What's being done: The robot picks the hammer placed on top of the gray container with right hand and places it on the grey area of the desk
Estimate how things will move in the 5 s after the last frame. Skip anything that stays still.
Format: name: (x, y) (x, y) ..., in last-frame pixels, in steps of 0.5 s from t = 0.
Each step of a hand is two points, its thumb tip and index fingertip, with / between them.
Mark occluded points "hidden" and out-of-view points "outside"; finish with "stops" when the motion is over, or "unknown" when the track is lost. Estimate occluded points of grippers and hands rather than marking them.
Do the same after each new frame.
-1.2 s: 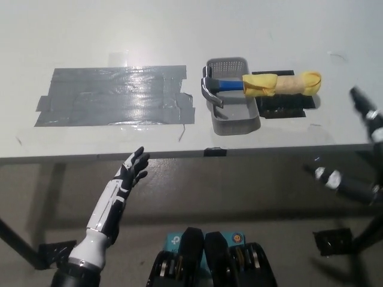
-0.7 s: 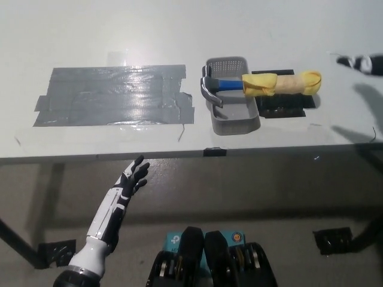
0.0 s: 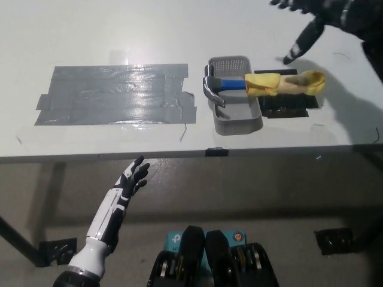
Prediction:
hammer with yellow-wrapped handle: (262, 85) (262, 85) (262, 85) (263, 85) (263, 86) (263, 86) (263, 86) (266, 73) (269, 23) (219, 12) (163, 39)
left robot hand: (124, 175)/(142, 157) (124, 175)/(142, 156) (125, 174)/(144, 155) (126, 173)/(144, 155) (126, 173)/(144, 155) (125, 173)/(144, 155) (125, 173)/(144, 155) (125, 173)/(144, 155) (126, 170)/(146, 153) (128, 168)/(148, 152) (132, 167)/(152, 150)
right robot hand: (284, 62)/(271, 3) (269, 90)/(251, 41) (273, 97)/(254, 54) (273, 109)/(256, 64) (271, 121)/(256, 73) (270, 120)/(257, 73) (266, 109)/(257, 70) (268, 95)/(256, 54) (270, 46)/(269, 10) (226, 39)/(220, 0) (173, 64)/(162, 25)

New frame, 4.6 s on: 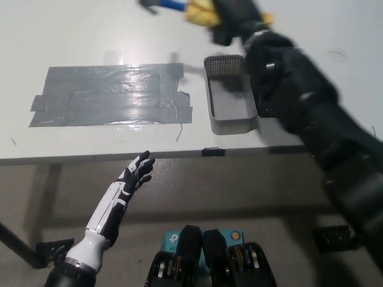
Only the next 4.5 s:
hammer with yellow-wrapped handle: (206, 12) (152, 46) (142, 91) (152, 113) (156, 122) stops
left robot hand: (129, 168)/(148, 151) (133, 167)/(153, 150) (134, 165)/(153, 147) (133, 163)/(153, 145) (133, 166)/(152, 147) (131, 170)/(151, 151) (130, 175)/(150, 157) (131, 178)/(150, 160) (121, 176)/(139, 158) (100, 182)/(118, 163)
right robot hand: (214, 39)/(207, 0) (162, 70)/(150, 32) (152, 112)/(140, 77) (160, 131)/(145, 98) (152, 129)/(144, 84) (135, 50)/(151, 16) (180, 14)/(209, 0) (285, 102)/(313, 57) (300, 178)/(334, 112) (276, 211)/(311, 145)

